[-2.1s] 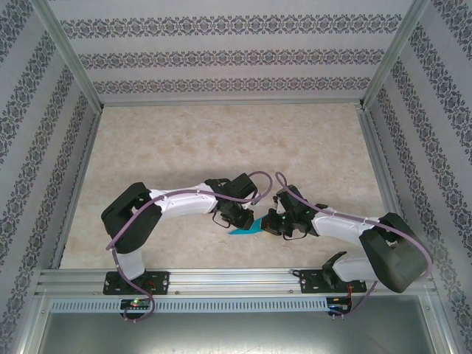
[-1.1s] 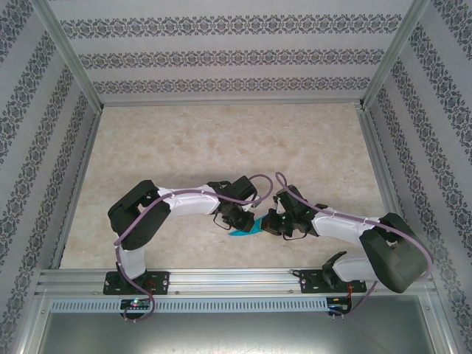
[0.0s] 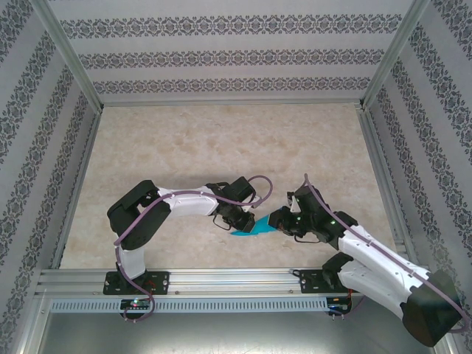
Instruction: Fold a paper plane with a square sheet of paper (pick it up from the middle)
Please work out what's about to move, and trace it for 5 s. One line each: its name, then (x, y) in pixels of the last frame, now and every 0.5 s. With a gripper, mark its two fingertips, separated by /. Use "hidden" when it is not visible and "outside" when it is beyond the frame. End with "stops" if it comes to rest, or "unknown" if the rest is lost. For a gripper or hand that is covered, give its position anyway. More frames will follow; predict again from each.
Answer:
robot's right gripper: (268, 222)/(271, 224) (263, 217)/(263, 217) (265, 221)/(265, 221) (272, 217)/(272, 217) (279, 215)/(280, 215) (268, 218)/(268, 218) (275, 210)/(275, 210) (285, 204)/(285, 204) (284, 198)/(284, 198) (266, 223)/(266, 223) (265, 224)/(265, 224)

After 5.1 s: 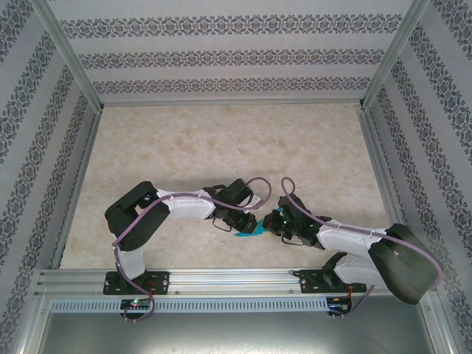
teal folded paper plane: (267, 223) (264, 222) (261, 222) (258, 221) (255, 221) (254, 221) (254, 221) (254, 220) (254, 219) (255, 219) (259, 219)
robot's left gripper: (250, 228)/(253, 230) (245, 231)/(247, 233) (243, 232)/(246, 234) (240, 237)/(242, 239) (236, 241)/(238, 243) (229, 246)/(232, 247) (214, 250)/(216, 252) (232, 239)/(234, 240) (232, 243)/(233, 243) (232, 242)/(233, 243) (233, 231)/(238, 233)
robot's right gripper: (265, 224)/(265, 224) (259, 222)/(259, 222) (259, 222)/(259, 222) (258, 223)/(258, 223) (256, 223)/(256, 223) (256, 222)/(256, 222) (256, 222)/(256, 222) (255, 220)/(255, 220) (254, 219)/(255, 220) (255, 219)/(255, 219) (262, 217)/(264, 218)

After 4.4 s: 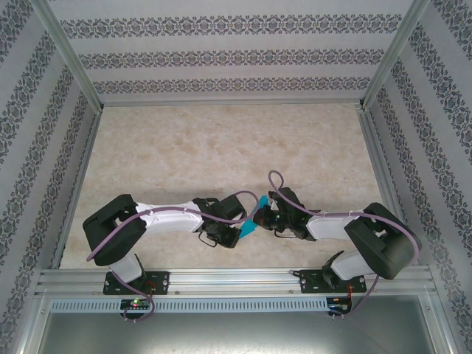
teal folded paper plane: (254, 219) (258, 219) (262, 220) (262, 218) (259, 214) (259, 209) (260, 207) (259, 207) (259, 205) stops
robot's left gripper: (232, 243)/(233, 243) (231, 235)/(235, 236) (240, 225)/(248, 229) (243, 226)/(251, 233) (245, 226)/(247, 227) (245, 221)/(246, 221) (248, 219)/(249, 219) stops
robot's right gripper: (254, 219)/(254, 219) (261, 220)/(261, 221) (275, 210)/(283, 215) (277, 212)/(286, 219) (274, 215)/(283, 221) (260, 216)/(269, 224) (253, 212)/(263, 220) (254, 210)/(265, 219) (249, 208)/(259, 217) (250, 211)/(255, 216) (251, 215)/(252, 216)

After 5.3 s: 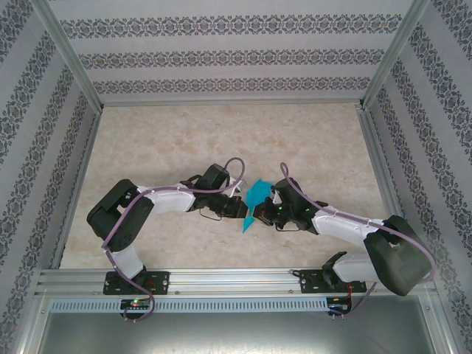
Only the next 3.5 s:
teal folded paper plane: (257, 202) (248, 194) (235, 196) (233, 196) stops
robot's left gripper: (247, 216)/(249, 216) (239, 211)/(245, 211) (208, 205)/(217, 203) (206, 208)/(215, 206) (204, 210)/(214, 208) (188, 184)/(205, 184) (144, 170)/(170, 168) (138, 170)/(163, 168)
robot's right gripper: (253, 216)/(253, 216) (250, 208)/(250, 208) (240, 208)/(240, 208) (234, 210)/(237, 210) (232, 210)/(236, 209) (230, 194)/(241, 192) (264, 174)/(284, 173) (299, 164)/(324, 166)

